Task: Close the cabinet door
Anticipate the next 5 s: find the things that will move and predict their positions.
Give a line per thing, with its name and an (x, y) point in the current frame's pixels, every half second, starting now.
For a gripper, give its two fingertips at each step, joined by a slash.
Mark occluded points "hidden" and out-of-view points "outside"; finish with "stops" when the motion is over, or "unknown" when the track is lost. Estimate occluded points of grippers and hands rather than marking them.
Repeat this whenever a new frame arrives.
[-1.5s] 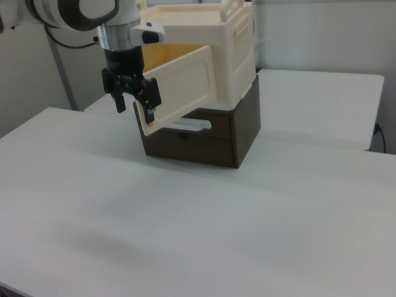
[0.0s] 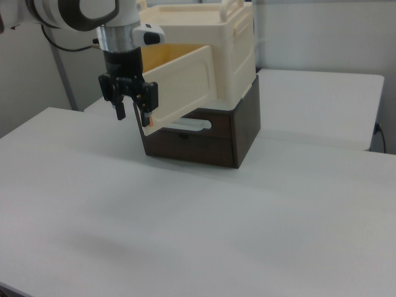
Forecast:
cream cabinet door with orange handle: (176, 88) (176, 88) (176, 88) (176, 88) (172, 85) (170, 79) (170, 75) (172, 73) (174, 71) stops
gripper: (146, 125)/(123, 119) (139, 126)/(133, 125) (154, 122)/(149, 123) (165, 120)/(160, 121) (162, 108)/(157, 109) (150, 90)/(147, 91) (146, 86)/(144, 86) (152, 75)/(150, 76) (154, 74)/(152, 74) (147, 106)/(142, 105) (151, 116)/(130, 106)

